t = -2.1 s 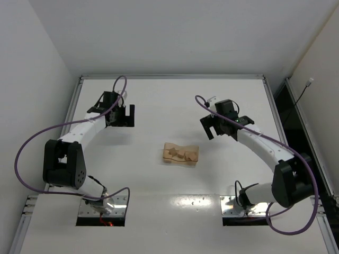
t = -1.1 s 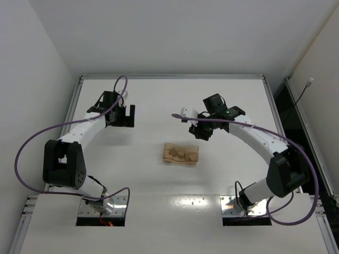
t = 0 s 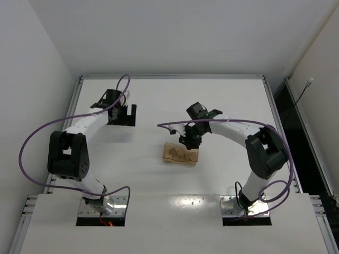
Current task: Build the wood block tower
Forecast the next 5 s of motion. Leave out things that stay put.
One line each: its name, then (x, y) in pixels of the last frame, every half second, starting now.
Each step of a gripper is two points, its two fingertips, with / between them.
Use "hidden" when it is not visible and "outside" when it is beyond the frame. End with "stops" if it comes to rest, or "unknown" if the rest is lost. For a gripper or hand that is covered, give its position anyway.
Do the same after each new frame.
translucent amber plastic bin: (181, 154) (181, 153) (189, 131) (193, 116) (189, 116) (187, 121) (188, 123) (187, 121) (184, 117) (185, 114) (190, 98)
small wooden block: (173, 152) (173, 151) (181, 126) (185, 113) (182, 114) (180, 120) (180, 123) (178, 123) (177, 120) hidden (171, 135)
wooden block with letter D: (168, 157) (168, 157) hidden hidden hidden hidden (173, 136) hidden hidden (172, 142) (172, 142)
small wooden block: (181, 154) (181, 153) (187, 130) (190, 116) (188, 116) (186, 122) (186, 124) (184, 123) hidden hidden (180, 143)
small wooden block: (193, 156) (193, 154) (197, 137) hidden (197, 123) (198, 127) (198, 128) (196, 124) (195, 126) (199, 140) hidden
robot's left gripper: (119, 124)/(135, 125) (119, 123)/(135, 124) (113, 122)/(130, 122) (108, 120)/(126, 119) (106, 120)/(124, 119) (106, 120)/(123, 119) (107, 120)/(124, 119) stops
robot's right gripper: (187, 149)/(187, 145) (188, 147)/(188, 147) (200, 127)/(200, 127) (201, 116)/(201, 116) (195, 124)/(195, 124) (190, 118)/(190, 118) (194, 118)/(194, 118) (192, 119)/(192, 119) (188, 117)/(188, 117) (190, 115)/(190, 115) (196, 87)/(196, 87)

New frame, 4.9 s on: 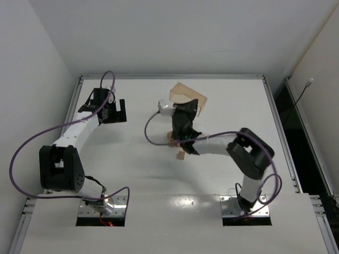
translucent amber plastic bin: (188, 98) (200, 99) (223, 97) (233, 101) (243, 101) stops
robot's left gripper: (108, 121)/(126, 119) (110, 117)/(127, 116) (113, 117)/(130, 116) (114, 118)/(131, 118) (115, 118)/(132, 118) (117, 118)/(133, 118) (121, 118)/(137, 119) (156, 131)/(166, 140) (164, 134)/(172, 140) (169, 129)/(176, 136) (170, 132)/(175, 137)
robot's right gripper: (196, 99)/(196, 99) (209, 99)/(209, 99) (233, 99)/(233, 99) (241, 106)/(241, 106) (250, 106)/(253, 106) (245, 107)/(257, 107) (235, 97)/(248, 92) (225, 127)/(237, 121) (224, 124)/(237, 119) (224, 124)/(236, 121) (223, 125)/(236, 122)

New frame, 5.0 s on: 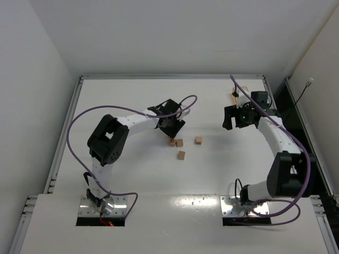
robot's left gripper: (170, 132)/(175, 136) (173, 133)/(176, 135) (171, 131)/(174, 131) (172, 130)/(175, 130) (173, 132)/(177, 132) (174, 133)/(178, 133) (171, 135)/(183, 135) (182, 123)/(197, 130) (190, 132)/(196, 146) (192, 135)/(192, 148) (199, 132)/(199, 146)
robot's right gripper: (223, 125)/(236, 122) (223, 126)/(235, 122) (222, 127)/(235, 124) (222, 128)/(234, 125) (222, 128)/(234, 125) (222, 128)/(234, 125) (222, 128)/(234, 125) (220, 127)/(235, 124) (224, 129)/(239, 125) (227, 127)/(243, 124) (230, 129)/(245, 126)

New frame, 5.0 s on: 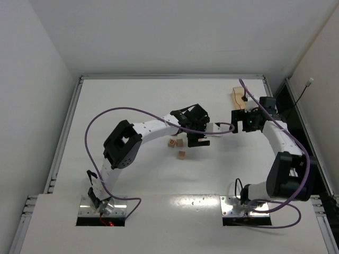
robot's left gripper: (200, 132)/(199, 145) (201, 131)/(201, 143) (203, 132)/(203, 142) (202, 136)/(202, 141) (202, 139)/(202, 139) (195, 124)/(200, 133) (144, 94)/(158, 96) (131, 102)/(145, 102) (131, 104)/(145, 103) (132, 107)/(145, 107) (134, 105)/(147, 106)
robot's right gripper: (230, 129)/(246, 126) (229, 131)/(245, 129) (229, 132)/(245, 131) (230, 132)/(245, 131) (230, 132)/(245, 131) (224, 129)/(238, 126) (199, 129)/(210, 120) (197, 140)/(206, 131) (198, 140)/(203, 135) (197, 139)/(199, 136) (190, 115)/(190, 112)

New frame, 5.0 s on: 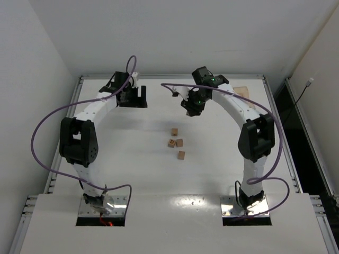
small wooden block: hidden (181, 120) (174, 127) stops
robot's left gripper: (134, 106)/(147, 106) (130, 105)/(142, 105) (113, 105)/(129, 101) (112, 106)/(127, 101) (115, 108)/(129, 103) (116, 108)/(129, 103) (116, 108)/(130, 103) (116, 108)/(130, 103) (117, 109)/(130, 104) stops
robot's right gripper: (190, 115)/(191, 111) (182, 121)/(182, 118) (174, 128)/(174, 125) (174, 131)/(174, 128) (174, 131)/(174, 128) (175, 131)/(175, 128) (176, 131)/(176, 128) (176, 130)/(176, 127) (176, 131)/(176, 126) (175, 133)/(176, 126) (174, 135)/(175, 127)

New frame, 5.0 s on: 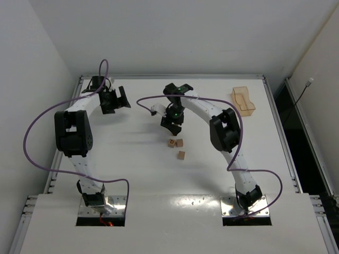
robot's left gripper: (117, 111)/(131, 106) (117, 111)/(131, 106) (117, 111)/(130, 106) (117, 111)/(130, 106) (117, 111)/(131, 106) (113, 116)/(127, 111) (134, 128)/(150, 130) (162, 138)/(172, 143) (168, 140)/(177, 145) (169, 144)/(176, 147) (170, 145)/(174, 146)
robot's right gripper: (174, 135)/(175, 127) (173, 134)/(174, 127) (173, 137)/(174, 131) (173, 135)/(174, 132) (173, 139)/(174, 128) (170, 122)/(175, 107) (208, 120)/(220, 108) (237, 114)/(254, 109) (237, 115)/(253, 111) (236, 117)/(252, 113) (234, 118)/(250, 113)

